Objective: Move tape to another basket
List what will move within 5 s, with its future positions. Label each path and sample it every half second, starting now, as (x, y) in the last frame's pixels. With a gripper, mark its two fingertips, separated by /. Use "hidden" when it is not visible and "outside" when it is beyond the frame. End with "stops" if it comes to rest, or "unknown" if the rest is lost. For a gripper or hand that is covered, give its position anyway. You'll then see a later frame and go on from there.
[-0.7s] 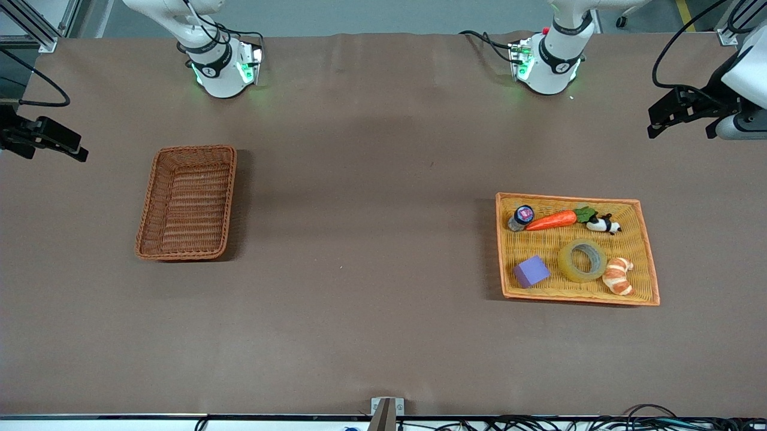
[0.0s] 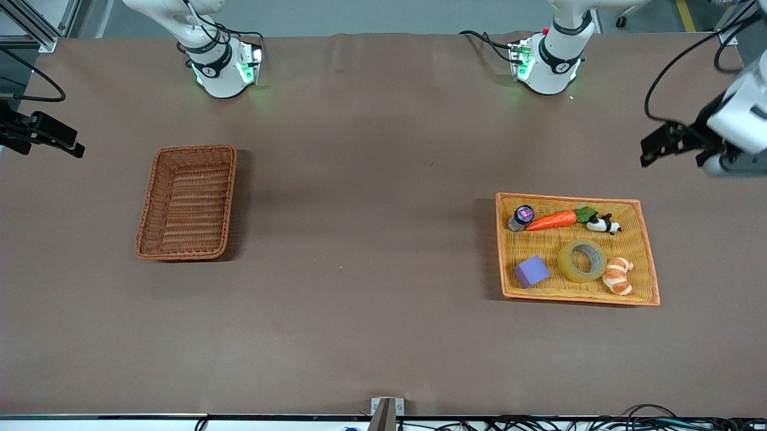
yellowish tape roll: (582, 260) (582, 260) (582, 260) (582, 260) (585, 264) (546, 249) (442, 228) (377, 220) (361, 224) stops
robot's left gripper: (644, 166)/(695, 165) (603, 235)/(642, 234) (586, 252)/(620, 250) (586, 255)/(609, 253) (595, 261)/(602, 260) (582, 250)/(590, 249) (444, 217)/(452, 215) (377, 220)/(384, 219) (365, 228)/(388, 222) (483, 241)/(522, 226) (621, 212)/(669, 207)
robot's right gripper: (31, 150)/(80, 153) (27, 155)/(76, 158) (27, 155)/(76, 158) (27, 155)/(76, 158) (27, 155)/(76, 158) (27, 155)/(76, 158) (26, 155)/(76, 158) (26, 155)/(76, 158) (30, 156)/(79, 158) (159, 193)/(203, 194) (292, 216)/(328, 217)

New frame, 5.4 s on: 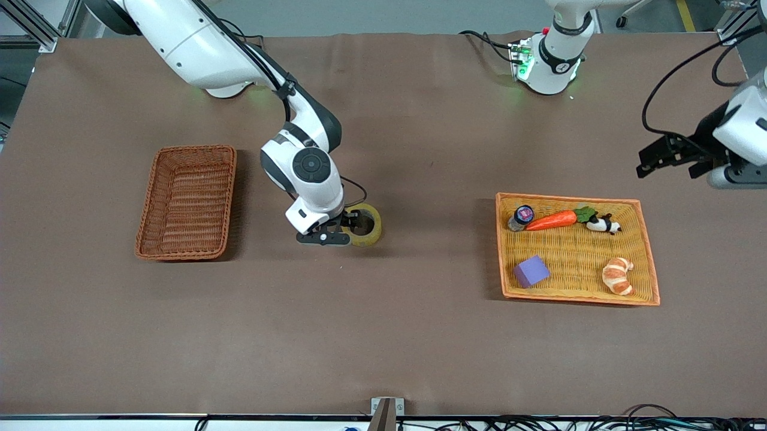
yellowish tape roll: (361, 224) (361, 224) (361, 224) (352, 228) (285, 225) (219, 212) (208, 202) (200, 195) stops
robot's left gripper: (641, 173)/(689, 173) (645, 138)/(696, 138) (655, 138)/(710, 136) (663, 137)/(718, 135) (660, 139)/(715, 137) stops
robot's right gripper: (320, 227)/(352, 228) (329, 226)/(359, 224) (334, 229)/(351, 228) (339, 231)/(346, 231) (266, 224)/(274, 226) (160, 210)/(169, 210) (171, 197)/(179, 196) (182, 200)/(189, 199) (164, 205)/(187, 202) (106, 194)/(148, 195) (26, 150)/(77, 155)

